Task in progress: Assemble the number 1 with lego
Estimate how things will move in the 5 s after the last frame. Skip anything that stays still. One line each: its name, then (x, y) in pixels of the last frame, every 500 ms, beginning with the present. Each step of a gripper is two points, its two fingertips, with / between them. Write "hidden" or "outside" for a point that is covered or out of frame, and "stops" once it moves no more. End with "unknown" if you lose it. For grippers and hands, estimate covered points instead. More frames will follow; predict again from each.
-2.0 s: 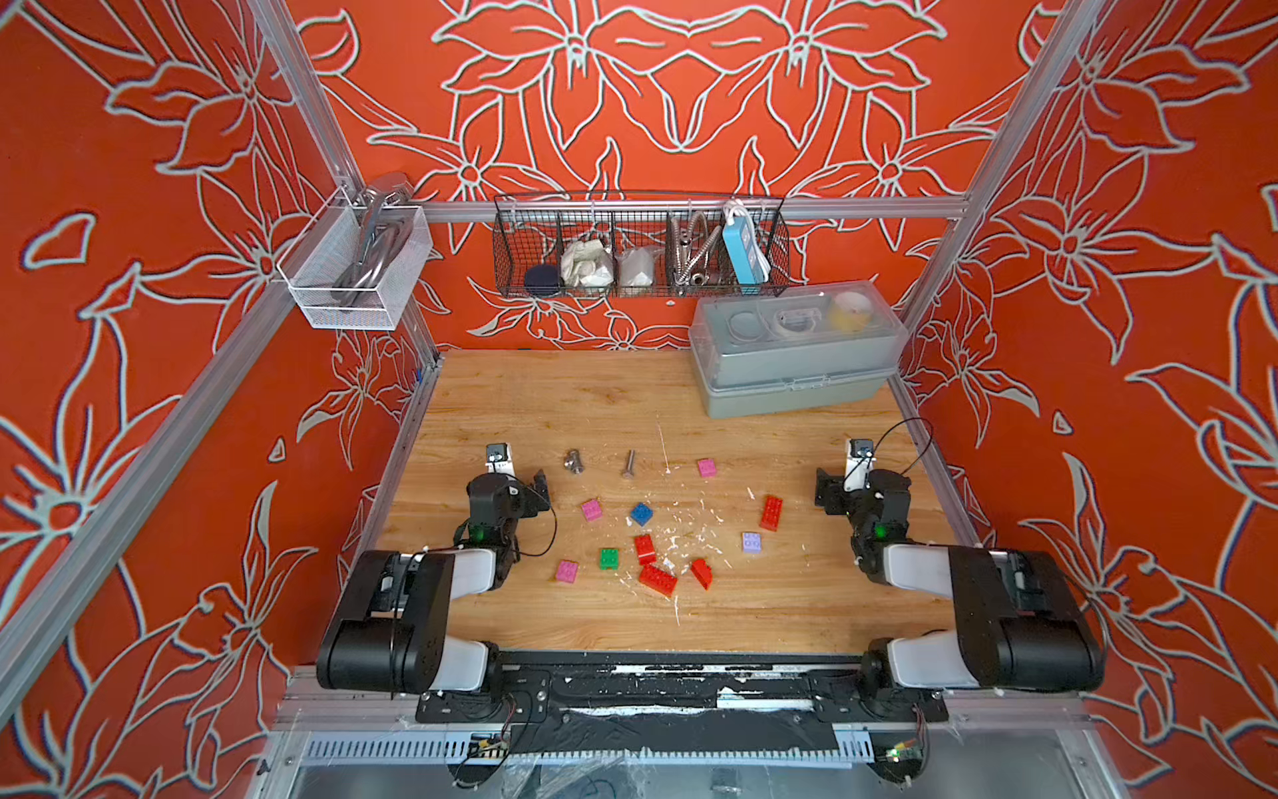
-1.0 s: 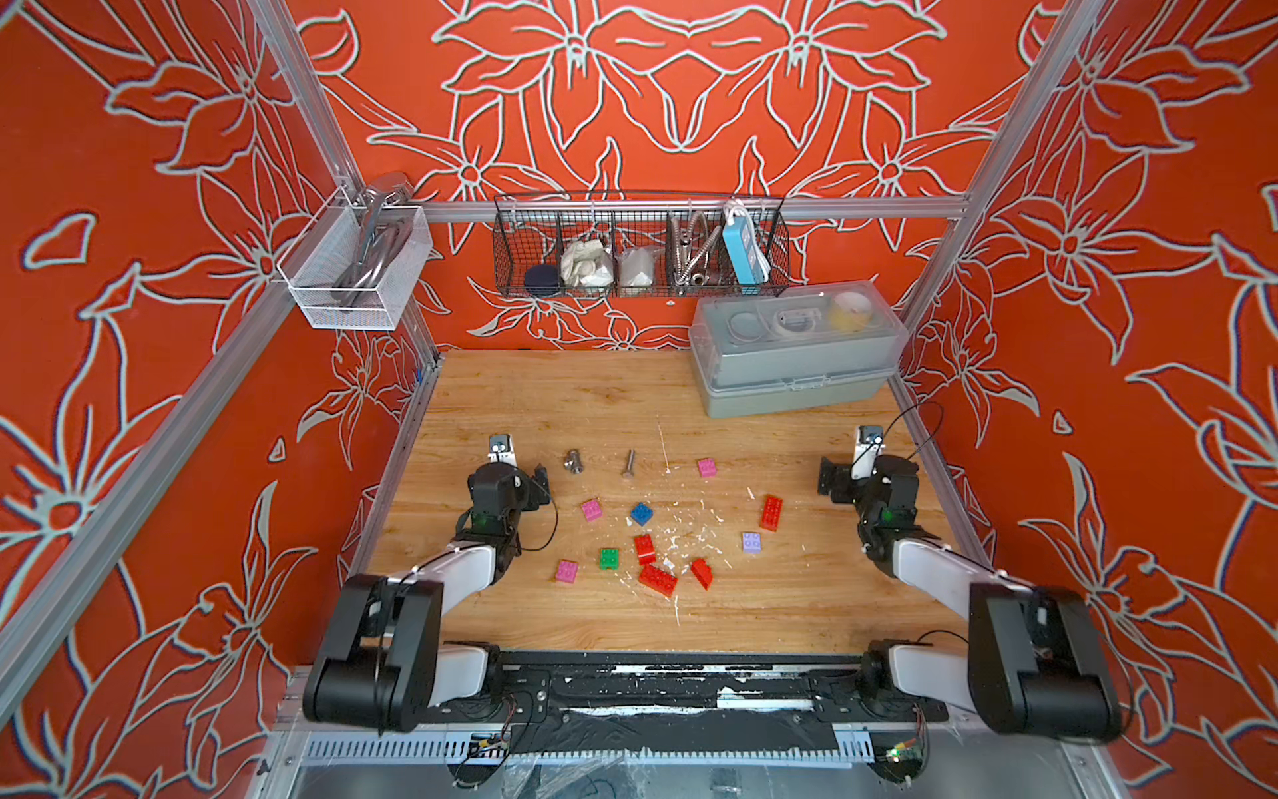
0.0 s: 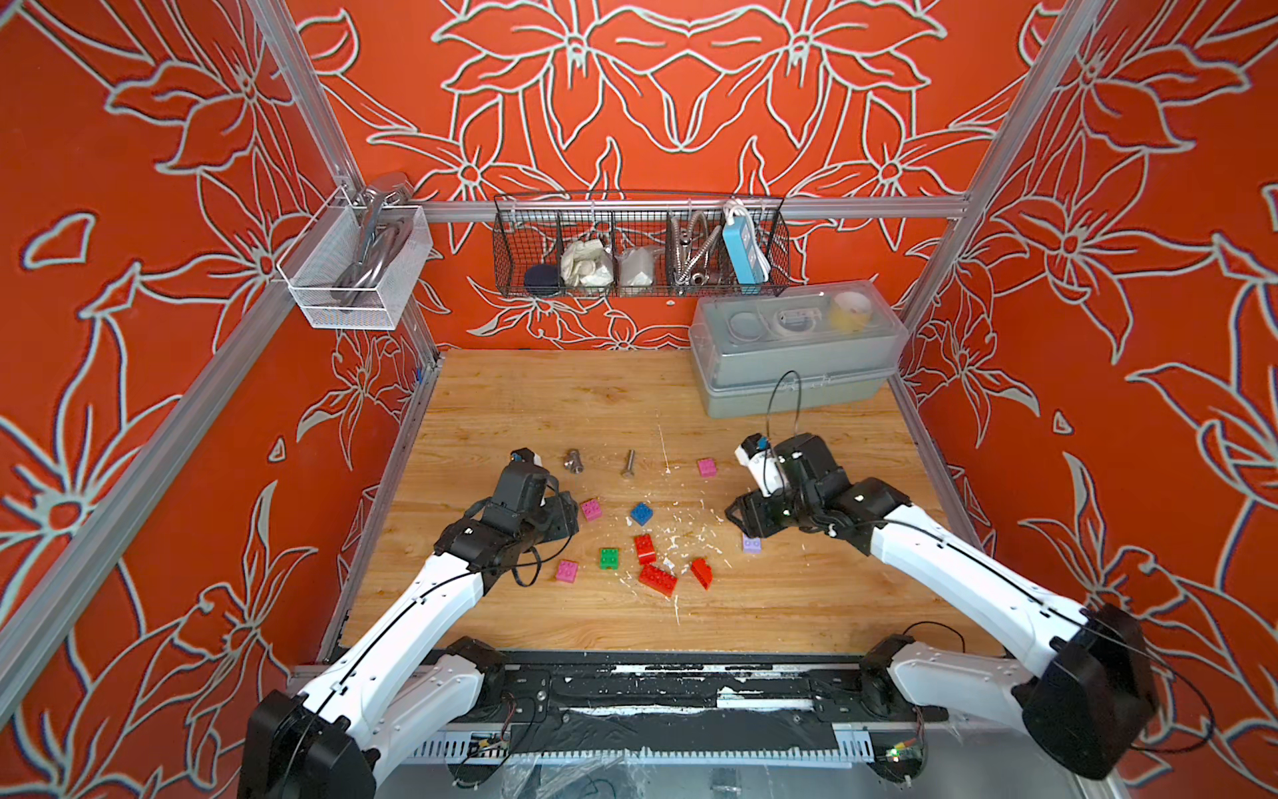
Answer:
long red lego brick: (657, 579) (657, 579) (657, 579) (657, 579) (657, 579) (657, 579) (657, 579) hidden hidden hidden (697, 517)
robot's left gripper: (541, 515)/(575, 507) (552, 531)/(585, 522) (553, 532)/(584, 523) stops
robot's right gripper: (726, 514)/(751, 503) (678, 546)/(696, 527) (654, 536)/(678, 522) (650, 541)/(673, 524) (640, 551)/(661, 528) (655, 578)/(671, 551) (651, 588)/(667, 561) (651, 585)/(663, 565) (653, 583)/(662, 568) (671, 533)/(682, 522) (687, 523)/(700, 514)

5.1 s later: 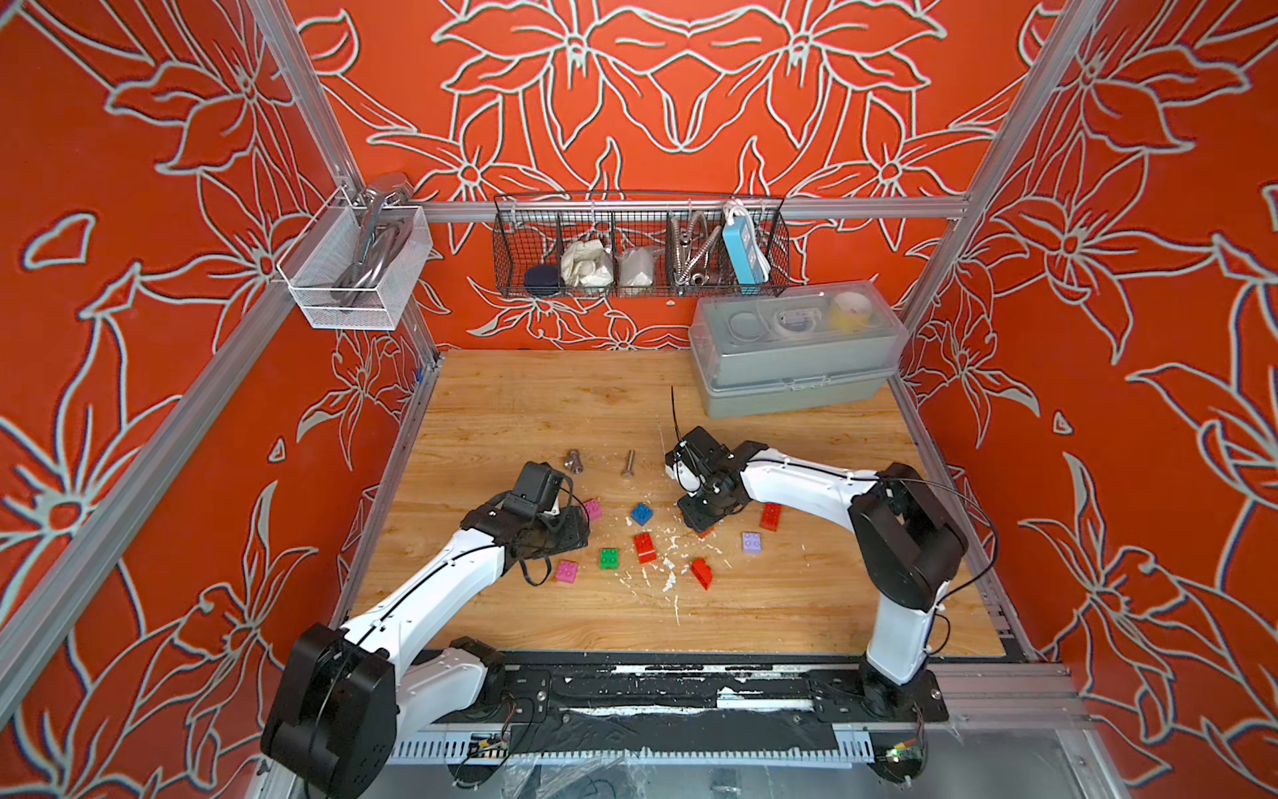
robot's right gripper: (688, 523)/(700, 514) (691, 510)/(714, 499) (699, 464)/(726, 457) (696, 469)/(720, 465) (700, 467)/(716, 464) (708, 485)/(721, 480) (694, 507)/(706, 499) stops

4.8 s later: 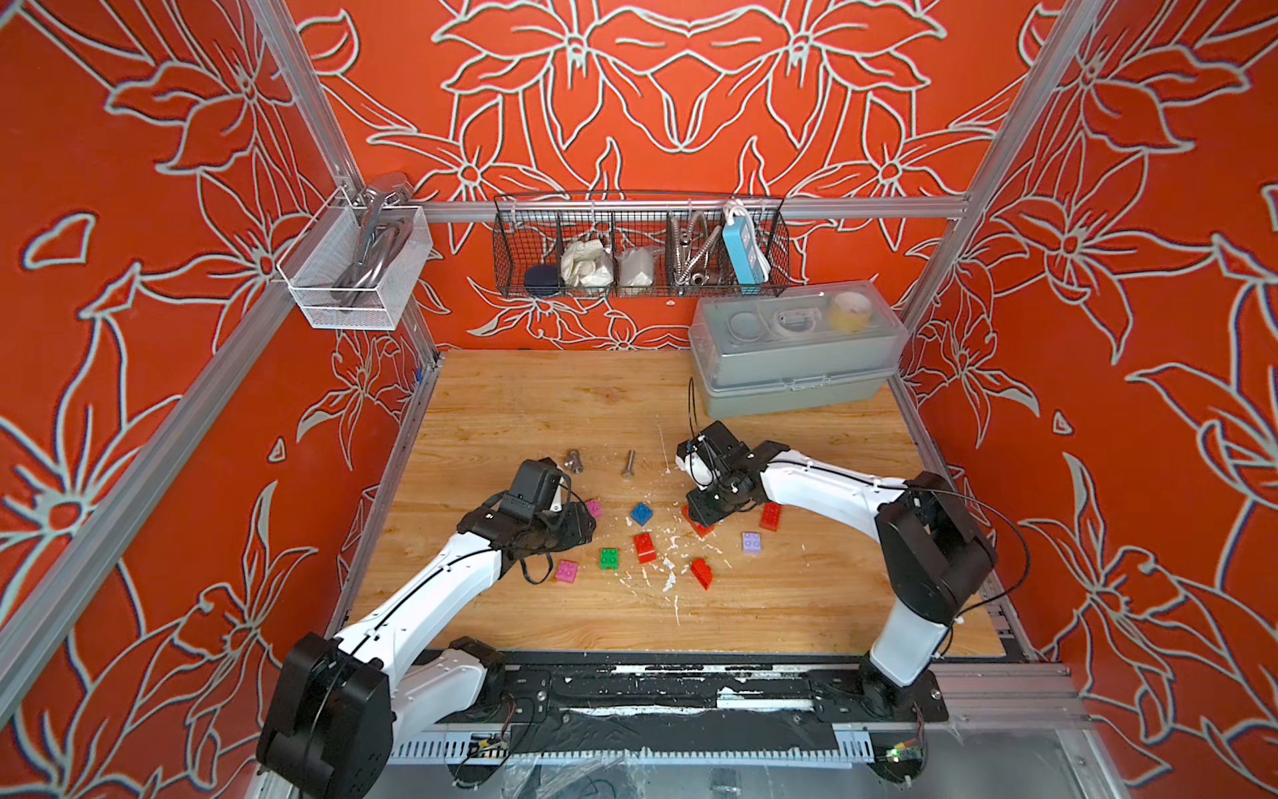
robot's left gripper: (567, 531)/(595, 524) (567, 531)/(594, 524) (560, 533)/(592, 525) (531, 526)/(563, 509) (515, 523)/(547, 505) (521, 523)/(551, 506) (522, 522)/(552, 505) (522, 521)/(552, 505) (522, 520)/(552, 504) (541, 526)/(571, 514) (575, 530)/(605, 521)
robot's right gripper: (692, 516)/(704, 509) (691, 516)/(704, 508) (686, 515)/(708, 502) (634, 488)/(657, 477) (585, 502)/(613, 490) (583, 510)/(608, 499) (582, 508)/(603, 500) (580, 509)/(603, 500) (582, 511)/(602, 503) (605, 516)/(620, 508) (679, 497)/(693, 490)

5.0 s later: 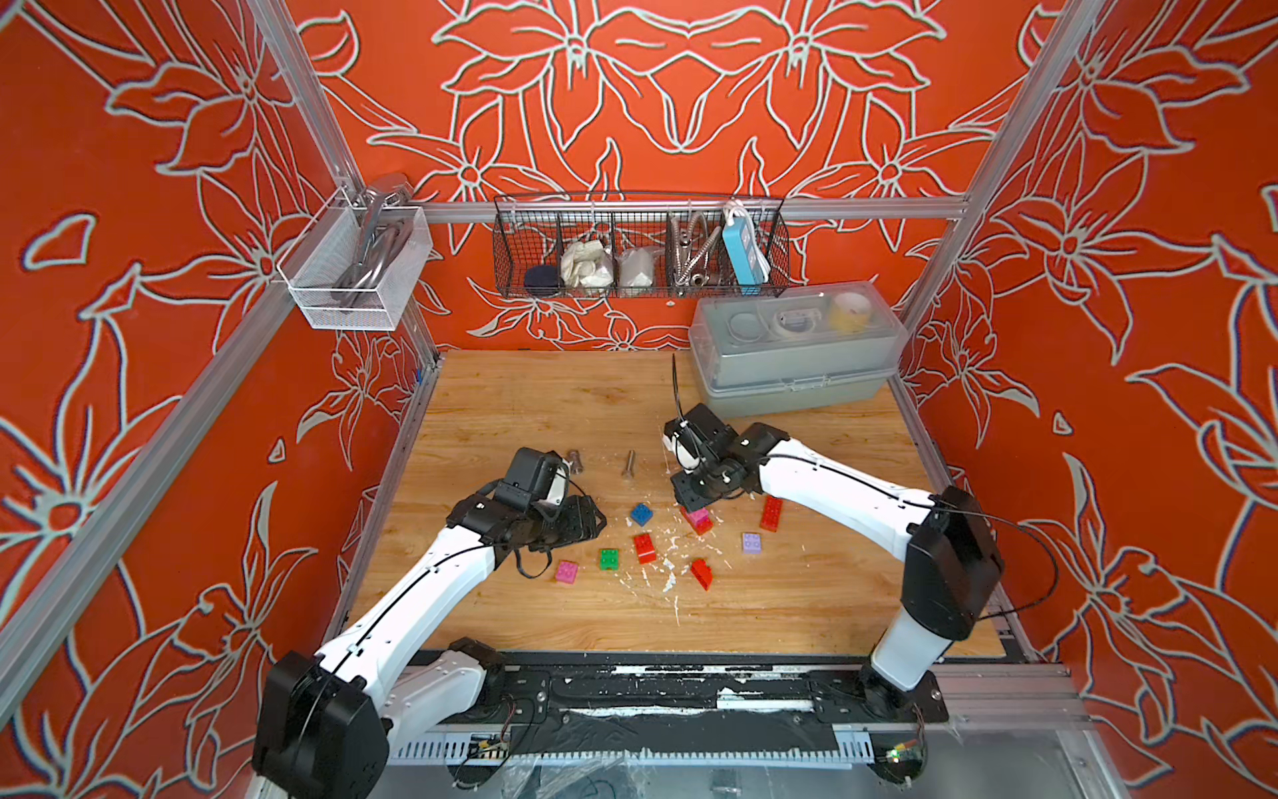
robot's left gripper: (575, 530)/(605, 521) (590, 516)/(619, 510) (592, 513)/(622, 507) (594, 513)/(623, 507) (594, 513)/(623, 508) (594, 514)/(623, 508) (595, 514)/(624, 508) (596, 513)/(625, 507) (596, 511)/(625, 506) (596, 511)/(625, 505) (565, 521)/(602, 514)

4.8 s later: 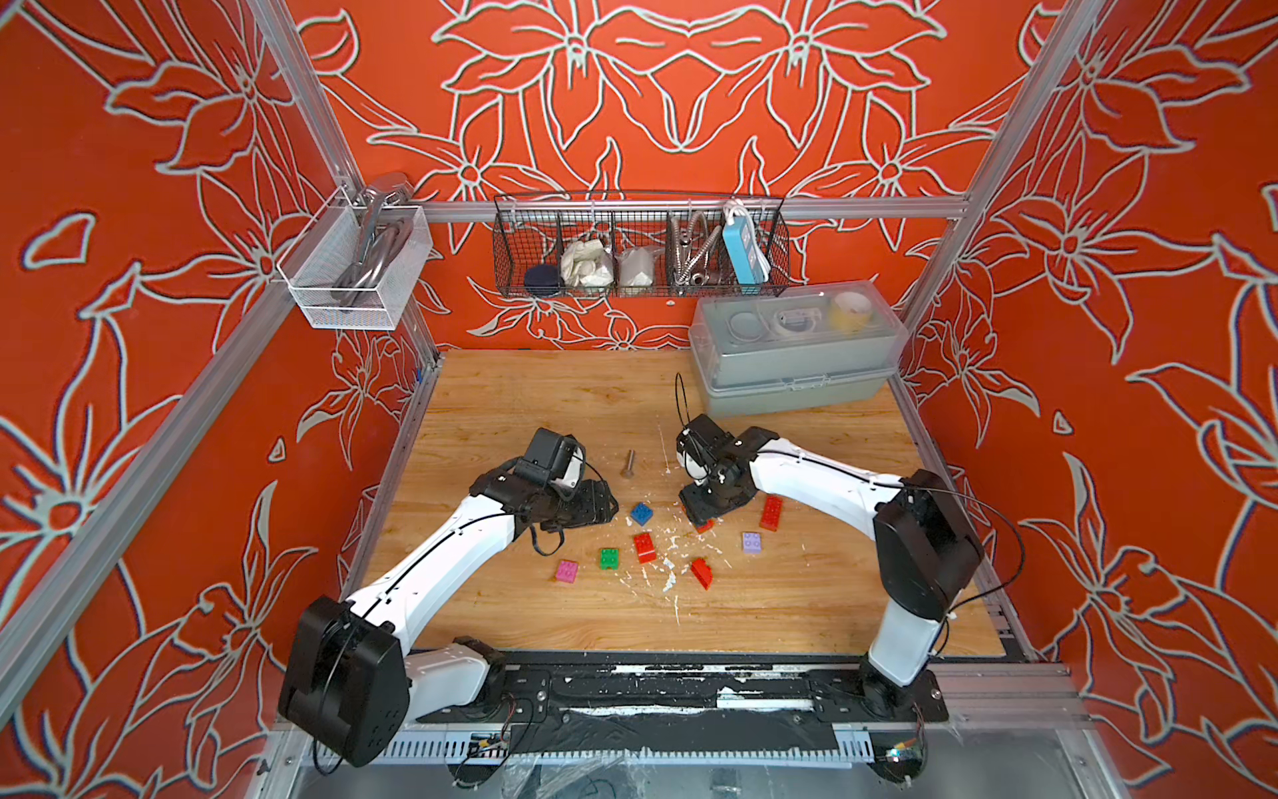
small pink lego brick: (565, 571) (565, 571) (565, 571) hidden hidden hidden hidden (673, 475) stops
robot's left gripper: (582, 515)/(617, 508) (547, 551)/(584, 543) (549, 571)/(578, 564) (553, 576)/(580, 571) (563, 574)/(578, 572) (622, 496)/(637, 493) (662, 476)/(676, 474) (666, 483)/(686, 480) (648, 472)/(676, 468) (593, 492)/(621, 487) (576, 505)/(605, 500)
robot's right gripper: (690, 517)/(717, 504) (696, 497)/(721, 486) (704, 505)/(728, 494) (707, 501)/(731, 491) (709, 498)/(732, 489) (717, 487)/(741, 480) (729, 476)/(754, 472) (731, 479)/(760, 474) (722, 472)/(744, 470) (675, 482)/(695, 481) (662, 474)/(685, 473)

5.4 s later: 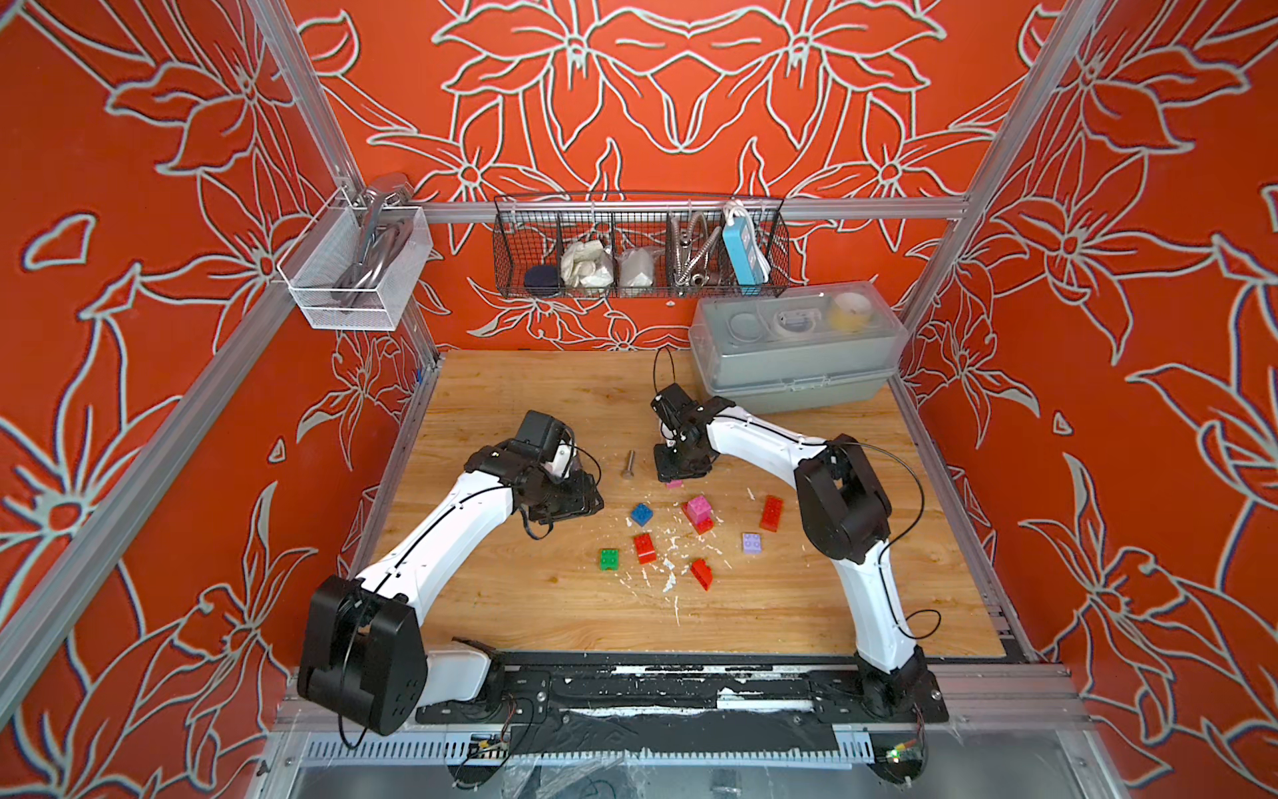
small pink lego brick: (673, 475) hidden hidden hidden hidden hidden hidden hidden hidden hidden (695, 505)
robot's right gripper: (659, 477)/(679, 475) (663, 483)/(678, 480) (689, 479)/(704, 473) (702, 508)/(717, 501) (695, 511)/(709, 503) (697, 509)/(711, 502) (694, 508)/(708, 501) (696, 507)/(710, 500) (695, 507)/(709, 500) (695, 507)/(709, 500) (692, 504)/(720, 491)

